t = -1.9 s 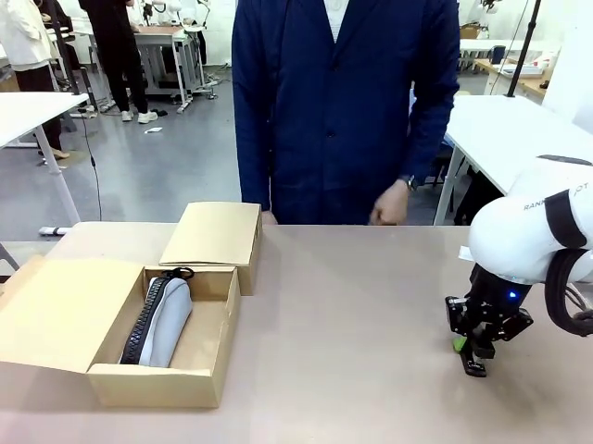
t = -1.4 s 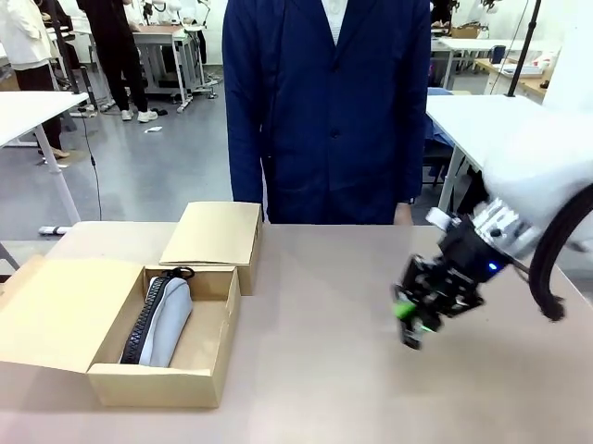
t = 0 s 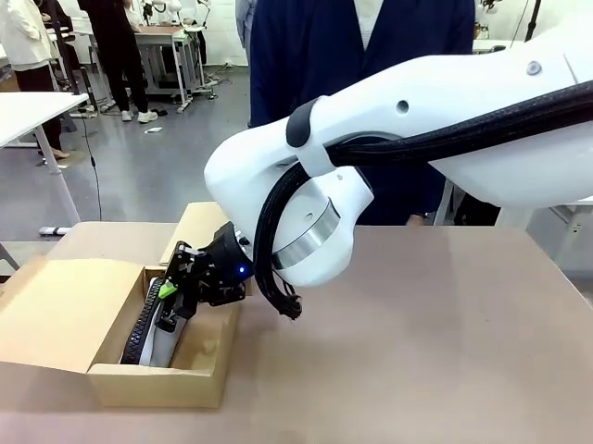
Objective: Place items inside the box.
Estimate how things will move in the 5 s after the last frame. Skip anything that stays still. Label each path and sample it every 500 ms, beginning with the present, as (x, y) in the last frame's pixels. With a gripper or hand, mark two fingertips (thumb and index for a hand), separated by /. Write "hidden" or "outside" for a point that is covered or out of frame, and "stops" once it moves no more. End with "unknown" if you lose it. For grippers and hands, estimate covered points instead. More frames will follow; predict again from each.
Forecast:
black stapler: (173, 307) (179, 318) (186, 329) (192, 339) stops
hand on the right: (407, 233)/(411, 245) (411, 232)/(416, 244) (416, 231)/(421, 243) (421, 230)/(426, 242) outside outside (417, 230)/(423, 243) (416, 228)/(422, 241) (416, 228)/(422, 241) (419, 231)/(424, 244) (419, 233)/(425, 246)
robot's right gripper: (179, 306)/(162, 296) (192, 314)/(164, 296) (197, 316)/(165, 297) (201, 318)/(159, 292) (258, 280)/(222, 239) (428, 296)/(404, 249) (558, 307)/(566, 250) (552, 302)/(560, 245) stops

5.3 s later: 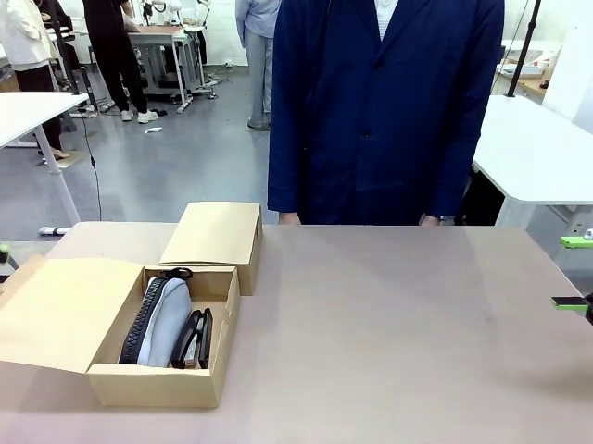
robot's left gripper: outside/(3, 260) outside/(2, 274) outside/(1, 277) outside outside (6, 348)/(29, 312) outside/(11, 305) outside outside outside outside

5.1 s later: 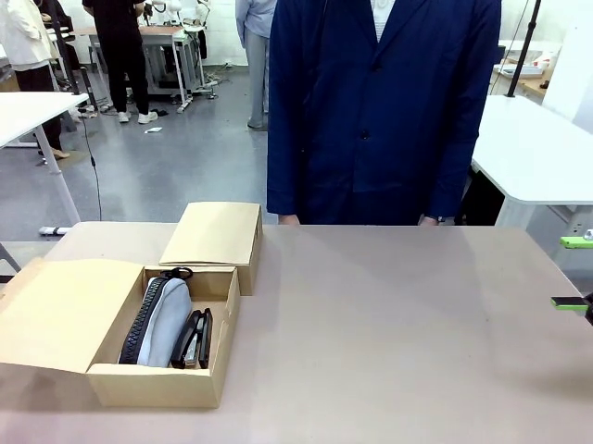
cardboard box with hinged lid: (119, 330) (119, 324) (119, 317) (119, 311) (121, 306) (132, 310) (149, 321) (163, 332) (165, 336) (163, 330) (162, 327)
robot's left gripper: outside outside/(9, 298) outside/(12, 255) outside/(1, 251) (1, 308)/(30, 250) (47, 276)/(69, 223) (136, 276)/(153, 232) (204, 315)/(217, 274) (233, 334)/(244, 292) (204, 287)/(216, 248) outside/(30, 213)

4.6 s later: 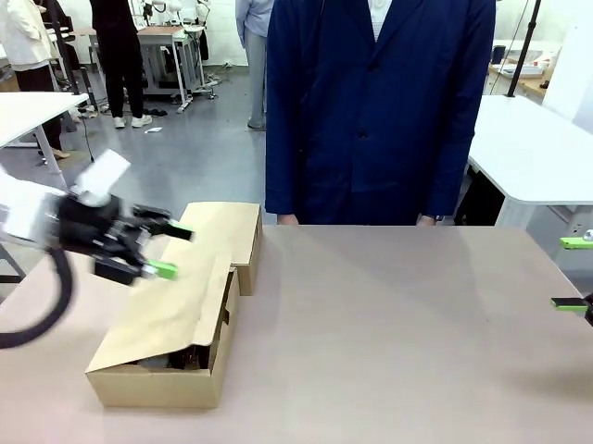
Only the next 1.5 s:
robot's left gripper: (178, 271)/(193, 233) outside outside/(29, 283) outside/(8, 269)

